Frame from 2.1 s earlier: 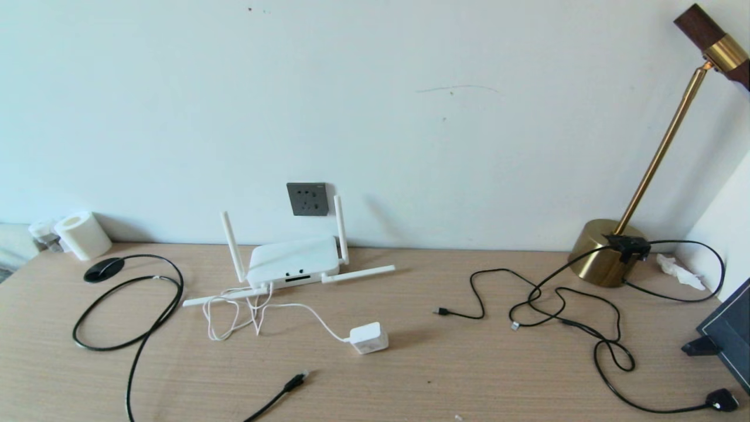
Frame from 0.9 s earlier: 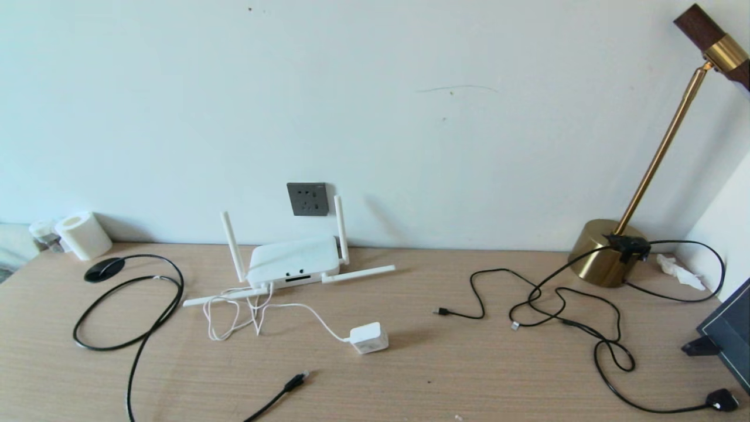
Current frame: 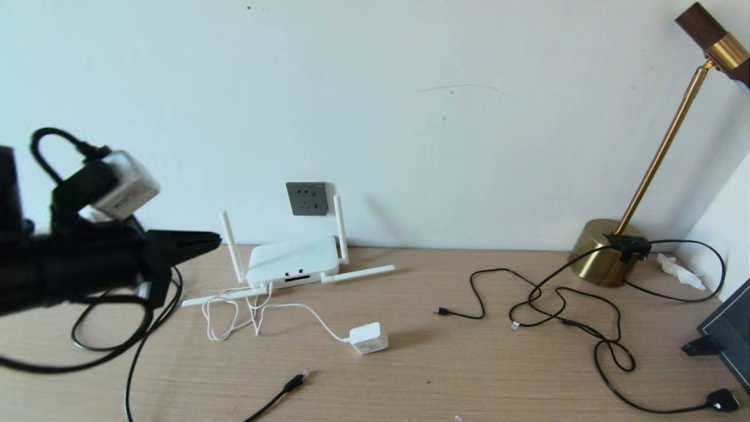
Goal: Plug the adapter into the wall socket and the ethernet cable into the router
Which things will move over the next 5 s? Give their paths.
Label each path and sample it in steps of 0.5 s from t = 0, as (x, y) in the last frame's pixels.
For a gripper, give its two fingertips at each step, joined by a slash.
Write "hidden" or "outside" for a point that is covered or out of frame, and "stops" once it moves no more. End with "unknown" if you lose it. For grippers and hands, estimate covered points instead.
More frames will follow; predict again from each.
robot's left gripper: (209, 239)/(210, 241) (290, 293)/(290, 295) (323, 304)/(318, 339) (333, 307)/(326, 359) (349, 296)/(345, 351) (360, 299)/(363, 351) (363, 308)/(365, 360) (361, 309)/(364, 360) (362, 310)/(364, 362) (366, 310)/(369, 362) (369, 311)/(371, 363)

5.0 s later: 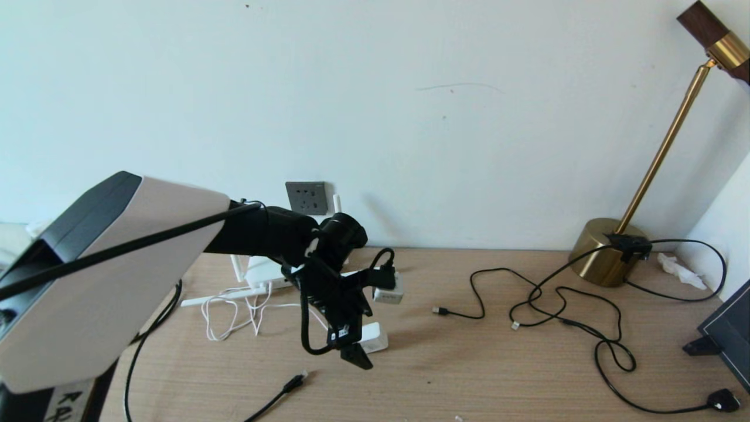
white power adapter: (369, 338) (369, 338) (333, 336) (294, 334) (259, 333) (249, 344) (239, 355) stops
robot's left gripper: (369, 311)/(371, 363) (371, 324)/(372, 350) (369, 334)/(370, 347) (331, 316)/(332, 328) (249, 325)/(249, 336) (217, 343)/(220, 354) (224, 354)/(226, 364) (225, 347)/(231, 376) (230, 335)/(239, 374) (235, 327)/(237, 378) (232, 327)/(228, 383)

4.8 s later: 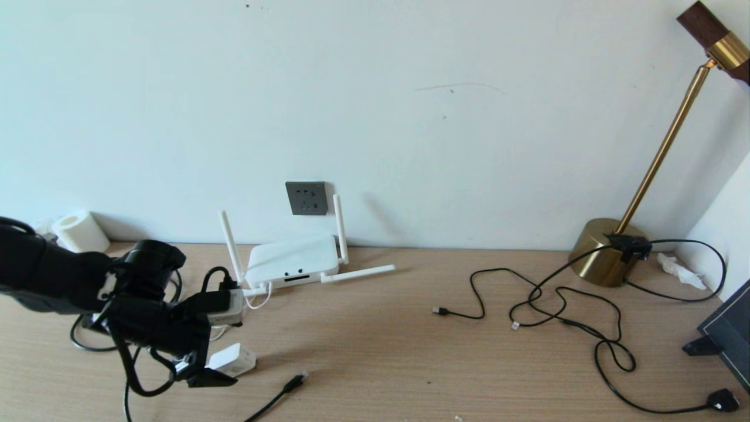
white power adapter: (236, 360) (236, 360) (236, 360) (236, 360) (236, 360) (236, 363) (250, 333) (279, 214) (278, 162) (273, 181) (270, 189)
robot's left gripper: (232, 326)/(229, 381) (235, 328)/(230, 385) (238, 328)/(233, 386) (239, 329)/(234, 387) (239, 342)/(236, 374) (238, 356)/(236, 372) (255, 336)/(255, 351) (277, 201)/(285, 209) (264, 142)/(278, 136) (254, 167)/(270, 164) (255, 174)/(270, 172)

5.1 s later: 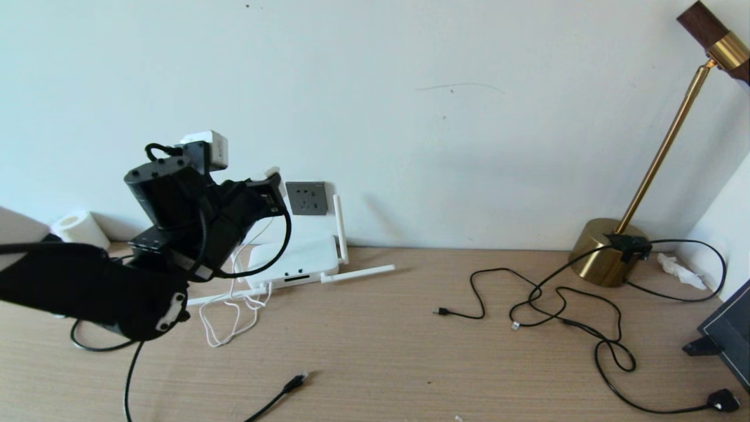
white power adapter: (270, 190) (281, 204) (284, 210) (287, 215) (289, 220) (289, 223) (294, 224) (296, 221) (291, 218) stops
robot's left gripper: (256, 177)/(272, 175) (273, 195)/(287, 195) (284, 206)/(297, 206) (285, 209)/(299, 209) (284, 211)/(298, 212) (283, 214)/(296, 215) (288, 215)/(301, 216) (292, 214)/(305, 215) (289, 210)/(302, 211) stops

